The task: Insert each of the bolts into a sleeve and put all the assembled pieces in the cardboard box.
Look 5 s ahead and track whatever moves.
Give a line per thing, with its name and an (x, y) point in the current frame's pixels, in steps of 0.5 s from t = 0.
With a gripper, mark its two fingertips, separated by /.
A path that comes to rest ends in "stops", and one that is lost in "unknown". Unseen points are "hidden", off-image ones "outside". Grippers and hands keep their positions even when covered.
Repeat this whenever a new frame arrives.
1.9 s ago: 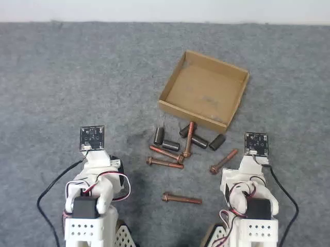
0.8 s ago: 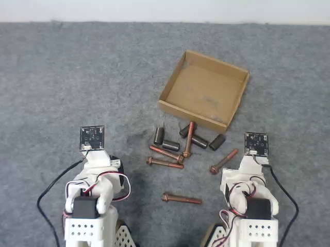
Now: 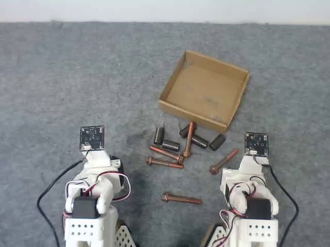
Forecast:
left gripper: (109, 157)/(112, 157) (107, 147)/(110, 146) (99, 144)/(103, 143) (90, 149)/(94, 148) stops
right gripper: (228, 169)/(233, 169) (236, 154)/(241, 155) (240, 142)/(247, 142) (234, 137)/(245, 137) (225, 137)/(237, 137) (219, 137)/(234, 138) (212, 139)/(227, 143) (213, 138)/(227, 143) stops

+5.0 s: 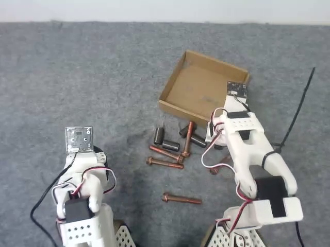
dark metal sleeve: (220, 142) (227, 144) hidden hidden hidden hidden hidden hidden hidden hidden hidden
copper-coloured bolt: (164, 163) (164, 163) (164, 163) (164, 163) (164, 163) (166, 163) (167, 164) (167, 164) (166, 163) (162, 159) (157, 155)
left gripper: (91, 147)/(94, 146) (91, 147)/(94, 146) (99, 144)/(104, 143) (107, 141)/(115, 140) (114, 138)/(125, 137) (138, 152)/(149, 152) (150, 157)/(162, 157) (149, 160)/(161, 160) (152, 161)/(162, 163) (151, 157)/(159, 157) (149, 152)/(155, 150)
right gripper: (215, 139)/(225, 143) (222, 143)/(233, 145) (224, 141)/(234, 143) (226, 139)/(236, 141) (228, 137)/(238, 139) stops

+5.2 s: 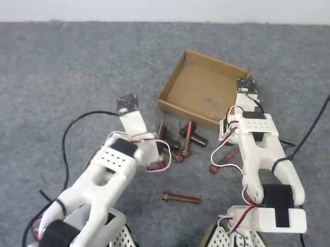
copper-coloured bolt: (155, 153) (153, 152) (147, 151) (139, 149) (133, 147) (133, 148) (133, 147) (127, 147) stops
left gripper: (148, 150)/(154, 147) (146, 150)/(151, 146) (141, 147)/(146, 144) (135, 144)/(141, 143) (130, 142)/(137, 142) (130, 142)/(136, 142) (129, 142)/(135, 141) (123, 142)/(129, 141) stops
right gripper: (228, 137)/(238, 139) (228, 137)/(238, 139) (228, 137)/(238, 139) (228, 137)/(238, 139) (228, 137)/(238, 139) (228, 137)/(238, 139) (228, 137)/(238, 139) (232, 136)/(243, 138) (242, 122)/(252, 122) (244, 96)/(254, 95) (235, 66)/(245, 66)

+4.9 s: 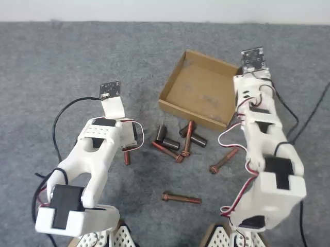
dark metal sleeve: hidden (220, 54) (206, 70) (196, 94) (187, 119) (186, 118) (182, 120) (167, 125) (151, 131) (144, 129) (140, 126)
copper-coloured bolt: (125, 147) (125, 146) (125, 146) (125, 146) (125, 146) (125, 146) (127, 131) hidden hidden (123, 94) (123, 94)
left gripper: (122, 142)/(128, 140) (122, 140)/(128, 139) (122, 140)/(128, 139) (122, 140)/(128, 139) (122, 140)/(128, 139) (122, 140)/(128, 139) (123, 125)/(129, 124) (122, 109)/(128, 107) (121, 93)/(127, 91) (119, 91)/(125, 89) (118, 91)/(125, 89)
right gripper: (240, 70)/(250, 69) (215, 52)/(225, 52) (201, 69)/(211, 69) (191, 94)/(201, 93) (181, 119)/(192, 117) (181, 119)/(191, 116) (176, 121)/(187, 118) (162, 127)/(172, 123) (146, 133)/(156, 128) (139, 131)/(148, 126) (135, 128)/(144, 124)

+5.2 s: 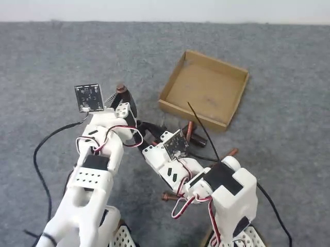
dark metal sleeve: (139, 126) (136, 124) (138, 122) (143, 121) (147, 122) (148, 122) (149, 123) (150, 127) (155, 132) (172, 129) (172, 129)
copper-coloured bolt: (123, 95) (118, 95) (121, 95) (129, 95) (134, 94) (137, 93) (136, 94) (135, 103) (140, 115) (161, 118) (166, 114)
left gripper: (118, 92)/(125, 90) (113, 92)/(120, 90) (117, 92)/(124, 90) (124, 92)/(131, 90) (129, 90)/(137, 89) (133, 89)/(140, 88) (132, 91)/(139, 90) (131, 101)/(138, 99) (136, 113)/(143, 112) (157, 117)/(164, 118) (162, 110)/(170, 112)
right gripper: (135, 128)/(143, 123) (132, 126)/(140, 121) (134, 124)/(143, 119) (139, 123)/(147, 118) (142, 124)/(151, 119) (144, 125)/(152, 119) (144, 125)/(153, 120) (146, 130)/(154, 125) (151, 135)/(160, 129) (168, 131)/(177, 126) (168, 131)/(177, 127)

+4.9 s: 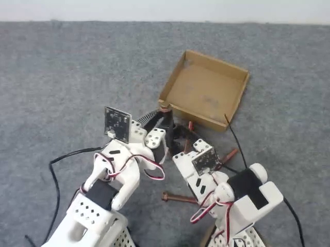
dark metal sleeve: (173, 129) (171, 131) (170, 131) (170, 131) (171, 131) (171, 130) (171, 129) (171, 129) (174, 128) (179, 128) (182, 127)
copper-coloured bolt: (166, 113) (170, 117) (167, 111) (166, 107) (167, 110) (168, 116) (169, 123) (169, 124) (174, 125) (178, 127) (181, 127)
left gripper: (161, 109)/(169, 111) (167, 114)/(174, 116) (162, 108)/(171, 110) (160, 102)/(169, 105) (163, 106)/(171, 108) (164, 111)/(172, 114) (164, 119)/(172, 121) (164, 120)/(172, 123) (164, 120)/(176, 127) (164, 120)/(181, 128) (164, 116)/(184, 125)
right gripper: (168, 131)/(177, 126) (167, 134)/(175, 129) (166, 134)/(175, 129) (166, 134)/(175, 129) (167, 133)/(175, 129) (167, 132)/(176, 127) (167, 131)/(175, 126) (167, 131)/(175, 126) (170, 129)/(179, 125) (174, 129)/(184, 124) (177, 128)/(187, 123)

